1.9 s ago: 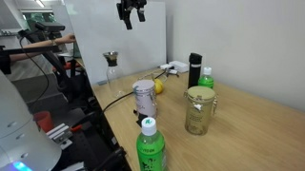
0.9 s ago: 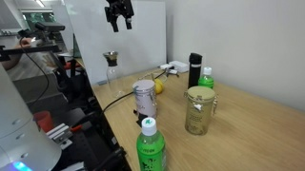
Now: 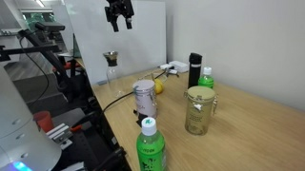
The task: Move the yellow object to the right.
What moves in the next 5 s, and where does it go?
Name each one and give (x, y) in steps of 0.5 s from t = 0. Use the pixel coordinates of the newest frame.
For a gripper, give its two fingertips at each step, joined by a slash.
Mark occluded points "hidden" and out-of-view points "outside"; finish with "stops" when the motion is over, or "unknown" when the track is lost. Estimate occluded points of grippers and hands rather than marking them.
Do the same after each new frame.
gripper: (130, 29)/(118, 32) (139, 38)/(127, 39) (143, 54)/(132, 53) (142, 53)/(132, 52) (152, 54)/(142, 54) (155, 62)/(145, 61) (154, 66)/(144, 64) (155, 66)/(145, 65) (153, 75)/(144, 72) (150, 80)/(142, 76) (150, 80)/(142, 76)

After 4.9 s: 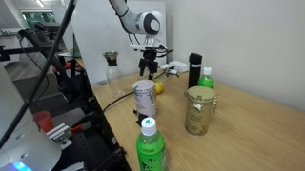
small yellow pumpkin: (152, 86) (152, 86) (152, 86) (152, 85) (152, 85) (152, 84) (150, 82) (151, 77) (159, 72) (165, 75) (167, 81)
gripper: (150, 80)/(142, 77) (152, 80)/(143, 76) (156, 82)/(148, 79) (153, 81)/(149, 79) (152, 80)/(150, 79) (151, 80)/(150, 79) (149, 79)/(147, 78) (149, 73)/(148, 72) (157, 69)/(155, 68) (164, 68)/(163, 68) (164, 78)/(163, 78)

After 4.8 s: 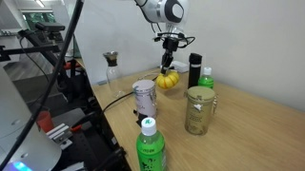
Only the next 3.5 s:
small yellow pumpkin: (167, 79) (168, 84) (168, 85) (173, 89) (177, 92) (180, 95) stops
gripper: (164, 74)/(163, 74) (163, 79)/(163, 79) (164, 80)/(163, 80) (172, 86)/(172, 85) (172, 87)/(173, 86) (176, 85)/(177, 81) (172, 75)/(173, 70) (162, 71)/(164, 66)

